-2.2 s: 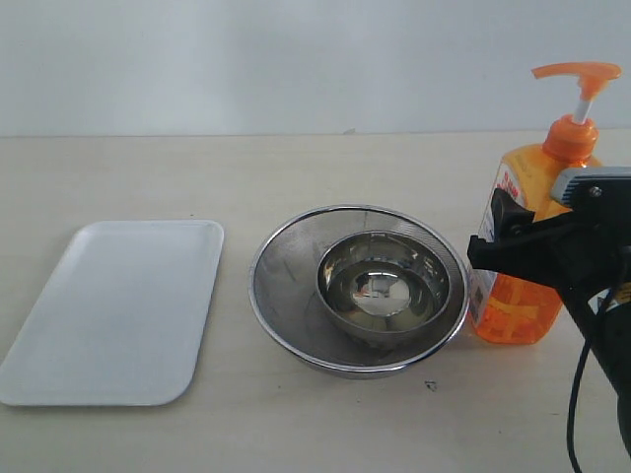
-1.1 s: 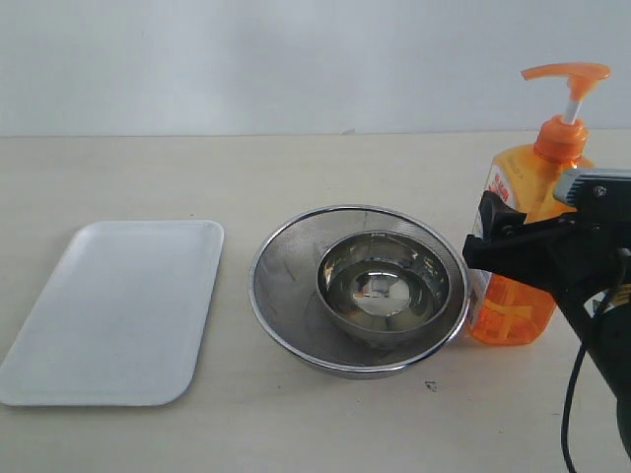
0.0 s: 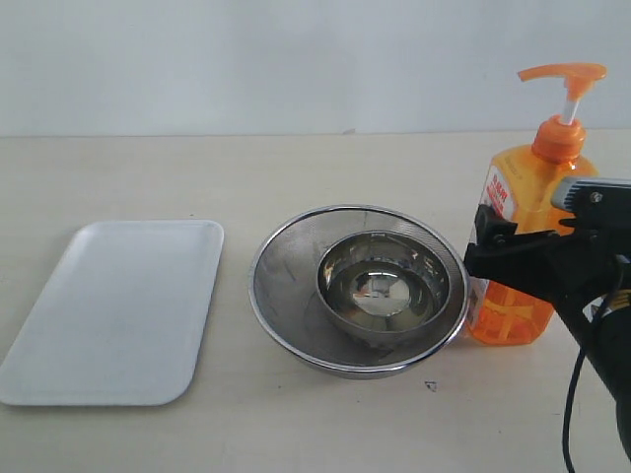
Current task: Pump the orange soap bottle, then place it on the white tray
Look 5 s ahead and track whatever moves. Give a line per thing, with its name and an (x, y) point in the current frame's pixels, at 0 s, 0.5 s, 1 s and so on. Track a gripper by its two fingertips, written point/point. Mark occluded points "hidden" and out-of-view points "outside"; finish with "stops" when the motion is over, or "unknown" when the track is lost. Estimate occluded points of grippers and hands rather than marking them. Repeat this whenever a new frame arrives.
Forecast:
orange soap pump bottle: (527, 229) (529, 229) (530, 229) (529, 229) (528, 229) (529, 220) (534, 174) (489, 113) (368, 30) (198, 53) (141, 143)
robot's right gripper: (478, 210)/(566, 215) (487, 210)/(555, 213) (488, 209)/(556, 213) (485, 211)/(553, 212) (485, 212)/(553, 213) (485, 212)/(553, 212) (496, 175)/(568, 175) (475, 78)/(553, 72) outside outside (71, 109)/(145, 88)

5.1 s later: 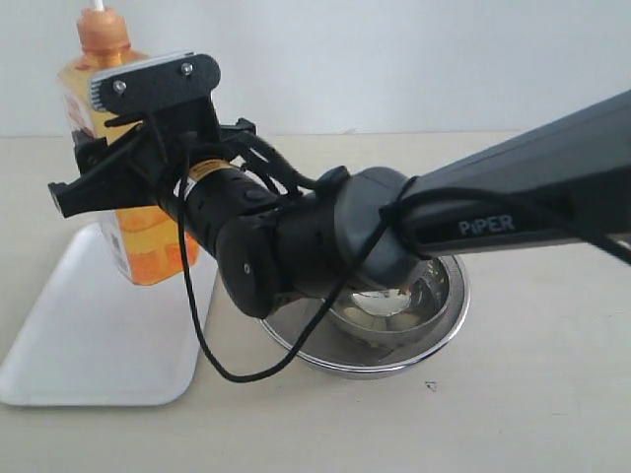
orange soap pump bottle: (129, 162) (123, 203) (129, 217) (131, 219) (126, 227) (126, 227) (121, 233) (113, 239) (104, 244) stops
robot's right gripper: (79, 134)/(150, 112) (79, 187)/(145, 162) (86, 202)/(149, 176) (88, 205)/(151, 180) (55, 196)/(156, 158) (61, 200)/(162, 157) (45, 239)/(150, 183) (44, 258)/(147, 198) (113, 248)/(114, 248) (182, 259)/(182, 259) (205, 298)/(206, 298)

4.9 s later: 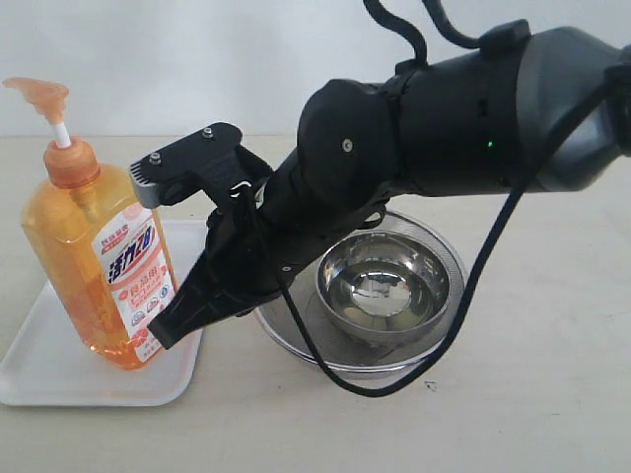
robot's left gripper: outside outside outside outside (22, 197)/(27, 196) (9, 157)/(14, 155) (11, 244)/(16, 243) (22, 241)/(26, 239) (34, 237)/(38, 236) (40, 239)/(44, 237) (40, 238)/(44, 236)
robot's right gripper: (207, 299)/(208, 299) (209, 290)/(209, 290) (210, 284)/(210, 284) (192, 254)/(193, 253) (207, 256)/(207, 256) (231, 269)/(232, 269) (228, 242)/(228, 242) (172, 231)/(172, 231) (161, 229)/(161, 229) (146, 206)/(146, 206) (149, 222)/(149, 222)

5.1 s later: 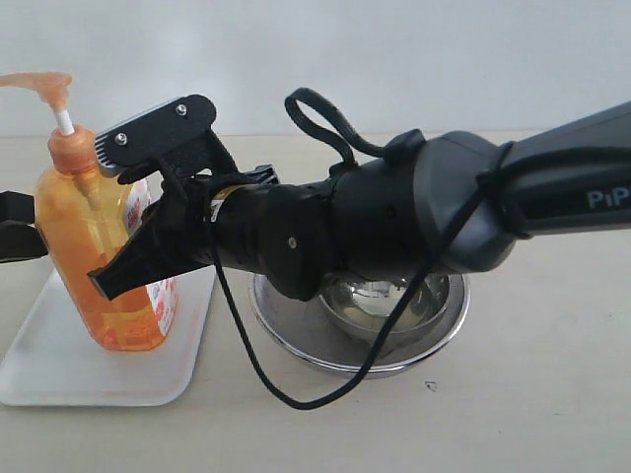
robot's left gripper: (39, 237)/(43, 236) outside outside outside outside outside outside outside outside outside outside
robot's right gripper: (149, 221)/(149, 221) (242, 168)/(242, 167) (304, 171)/(304, 171) (313, 185)/(313, 185) (312, 207)/(312, 207) stops

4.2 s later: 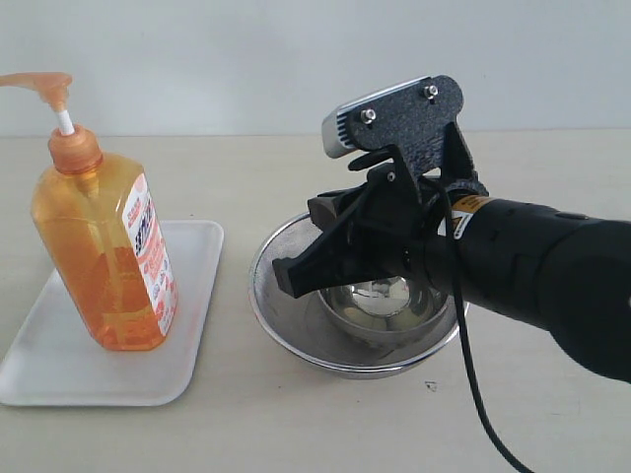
robot's right gripper: (312, 207)/(312, 207) (311, 207)/(312, 207) (311, 207)/(312, 207) (311, 207)/(312, 207) (311, 207)/(312, 207) (319, 200)/(319, 200) (433, 136)/(433, 136) (613, 184)/(614, 184) outside outside outside

